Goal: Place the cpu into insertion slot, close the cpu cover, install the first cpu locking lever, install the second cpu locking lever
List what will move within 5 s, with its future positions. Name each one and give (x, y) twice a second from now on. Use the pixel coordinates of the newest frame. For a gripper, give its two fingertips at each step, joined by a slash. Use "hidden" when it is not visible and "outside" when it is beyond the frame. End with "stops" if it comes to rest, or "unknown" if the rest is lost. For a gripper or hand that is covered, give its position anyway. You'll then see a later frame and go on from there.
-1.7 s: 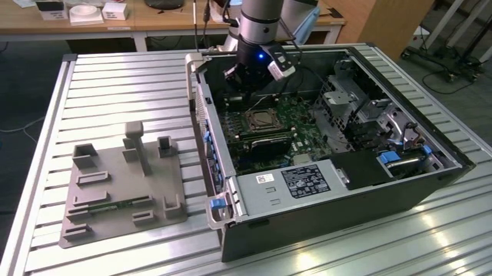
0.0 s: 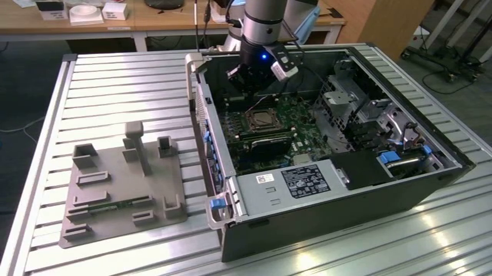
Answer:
gripper: (249, 104)/(249, 104) (249, 104)/(249, 104) (251, 104)/(250, 104) (254, 104)/(254, 104) (258, 103)/(258, 103) (260, 104)/(259, 104) stops

